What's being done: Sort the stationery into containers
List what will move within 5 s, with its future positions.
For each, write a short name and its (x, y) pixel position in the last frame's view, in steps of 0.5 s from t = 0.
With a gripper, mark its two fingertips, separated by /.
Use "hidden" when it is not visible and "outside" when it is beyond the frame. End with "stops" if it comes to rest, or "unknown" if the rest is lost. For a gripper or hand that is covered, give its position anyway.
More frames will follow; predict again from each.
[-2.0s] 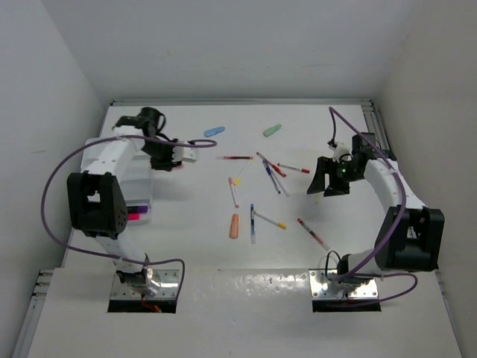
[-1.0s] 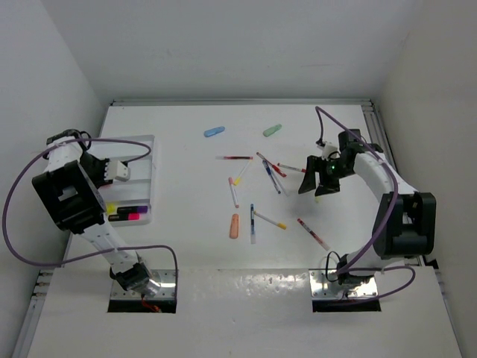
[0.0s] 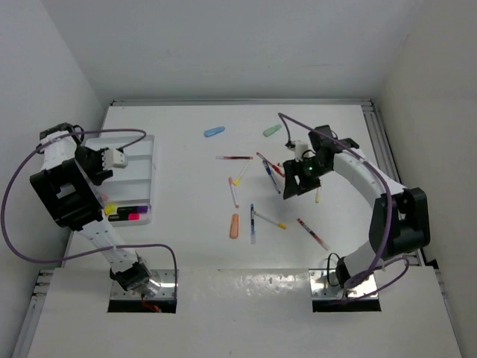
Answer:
orange eraser-like capsule: (234, 226) (234, 226) (234, 226) hidden (233, 227) (234, 225) (240, 217) (238, 204) (235, 198) (233, 201) (230, 199)
robot's left gripper: (101, 172)/(101, 185) (117, 142)/(126, 156) (134, 150)/(142, 163) (137, 156)/(145, 169) (138, 157)/(146, 170) (141, 157)/(148, 170) (141, 145)/(149, 160) (185, 173)/(184, 190) (218, 191)/(214, 202) (227, 187)/(222, 201) (226, 194)/(225, 197)
robot's right gripper: (284, 197)/(296, 194) (256, 222)/(256, 205) (249, 229)/(238, 212) (243, 231)/(231, 217) (238, 227)/(229, 220) (240, 228)/(236, 225) (242, 218)/(242, 214) (238, 206)/(240, 205) (233, 198)/(235, 198) (231, 201)/(233, 202) (229, 199)/(230, 200)

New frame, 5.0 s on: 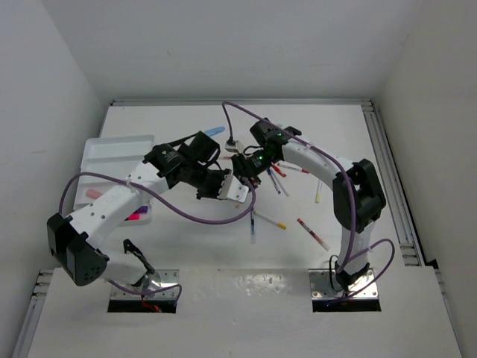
orange eraser-like capsule: (230, 199) (176, 180) (118, 182) (110, 186) (107, 186) (104, 193) stops
robot's left gripper: (226, 194)/(225, 197) (167, 175)/(167, 178) (115, 180)/(115, 183) (103, 186)/(103, 188) (103, 184)/(102, 186) (109, 174)/(109, 188) (152, 153)/(155, 169) (164, 160)/(169, 174) (165, 164)/(171, 178) (161, 168)/(167, 181) (158, 172)/(163, 186)
robot's right gripper: (229, 199)/(230, 200) (249, 176)/(253, 181) (255, 183)/(260, 188) (258, 189)/(265, 192) (262, 192)/(270, 194) (281, 157)/(291, 155) (283, 132)/(298, 125) (274, 128)/(291, 128) (270, 128)/(285, 131) (273, 127)/(281, 129) (280, 138)/(283, 139)

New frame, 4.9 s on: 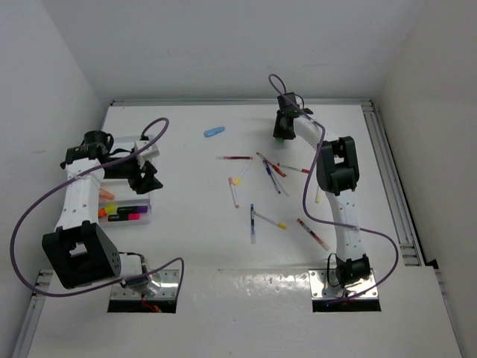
green eraser-like capsule: hidden (278, 148) (247, 133) (208, 148) (204, 151) (202, 150) (202, 150) (199, 152) (177, 156) (143, 160) (129, 179)
robot's left gripper: (158, 172)/(163, 185) (163, 170)/(168, 182) (175, 145)/(183, 154) (191, 142)/(197, 141) (190, 148)/(194, 145) (187, 152)/(194, 148) (187, 147)/(193, 143) (191, 147)/(196, 143) (189, 145)/(191, 144) (149, 142)/(151, 144) (135, 183)/(135, 186)
robot's right gripper: (278, 137)/(284, 138) (277, 148)/(280, 148) (238, 131)/(241, 130) (206, 147)/(209, 146) (204, 152)/(207, 150) (200, 152)/(203, 150) (203, 150)/(207, 148) (197, 154)/(200, 151) (190, 155)/(204, 146) (244, 141)/(260, 138) (262, 150)/(277, 150)

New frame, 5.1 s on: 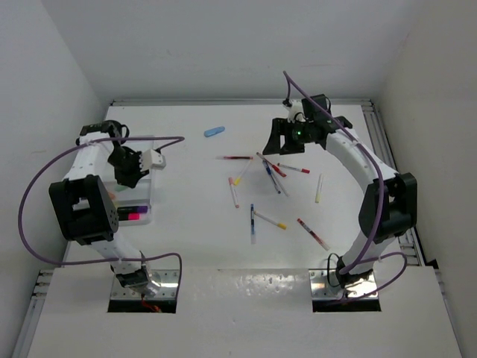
green eraser-like capsule: (126, 186) (132, 189) (137, 193) stops
blue eraser-like capsule: (214, 131) (214, 131) (214, 131) (214, 131) (214, 131) (214, 131) (211, 133) (202, 139) (174, 157) (136, 182) (131, 186)
robot's left gripper: (135, 184)/(135, 187) (140, 187)/(140, 191) (143, 168)/(143, 178) (194, 115)/(201, 127) (207, 117)/(215, 124) (210, 123)/(220, 130) (219, 133)/(224, 140) (216, 149)/(219, 152) (146, 152)/(148, 159) (127, 186)/(127, 191) (130, 184)/(130, 190)
robot's right gripper: (264, 152)/(279, 152) (267, 153)/(281, 153) (269, 153)/(283, 153) (274, 157)/(289, 158) (279, 161)/(293, 163) (280, 160)/(295, 163) (280, 161)/(294, 163) (281, 162)/(295, 164) (284, 176)/(297, 177) (283, 180)/(296, 180) (285, 185)/(298, 186)

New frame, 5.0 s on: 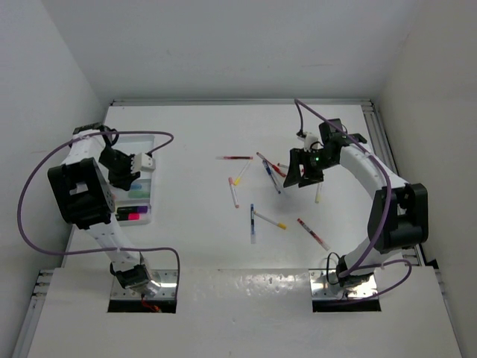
red pen: (313, 233) (313, 233) (313, 233) (313, 233) (313, 233) (313, 233) (307, 226) (289, 214) (267, 212) (261, 217) (259, 221)
robot's left gripper: (130, 184)/(130, 190) (129, 169)/(130, 182) (154, 129)/(161, 144) (185, 137)/(202, 157) (183, 142)/(200, 163) (185, 162)/(199, 186) (189, 171)/(201, 194) (221, 190)/(218, 210) (258, 217)/(251, 229) (258, 213)/(252, 223) (257, 213)/(252, 223)
robot's right gripper: (285, 185)/(298, 186) (287, 194)/(299, 193) (291, 199)/(302, 196) (301, 203)/(314, 198) (317, 227)/(323, 222) (315, 237)/(320, 233) (315, 236)/(316, 236) (285, 208)/(286, 208) (268, 217)/(268, 217) (263, 221)/(263, 221) (261, 226)/(262, 226)

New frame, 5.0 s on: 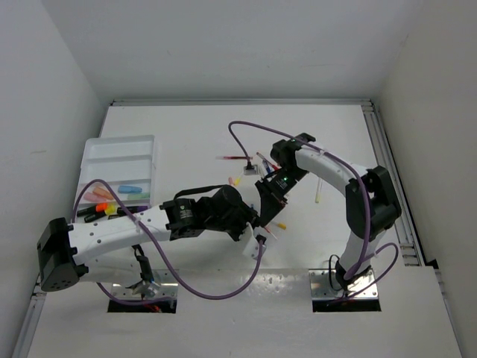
red pen: (259, 221) (253, 217) (194, 168) (135, 158) (121, 164) (119, 170) (119, 176) stops
blue pen: (253, 223) (253, 223) (253, 223) (253, 223) (253, 223) (253, 223) (253, 223) (253, 223) (253, 223) (249, 228) (244, 232)
robot's left gripper: (257, 213)/(252, 223) (254, 217)/(253, 219) (192, 153)/(192, 156) (134, 157)/(134, 159) (115, 162)/(115, 164) (114, 154)/(115, 167) (97, 106)/(121, 124) (103, 113)/(133, 124) (116, 123)/(144, 140) (165, 160)/(173, 183) (220, 203)/(214, 217)
robot's right gripper: (261, 226)/(262, 226) (260, 226)/(262, 225) (284, 196)/(288, 198) (285, 210)/(290, 211) (286, 211)/(292, 211) (278, 216)/(285, 214) (258, 222)/(267, 217) (253, 228)/(263, 224) (252, 228)/(255, 227) (253, 230)/(253, 230) (250, 238)/(250, 238)

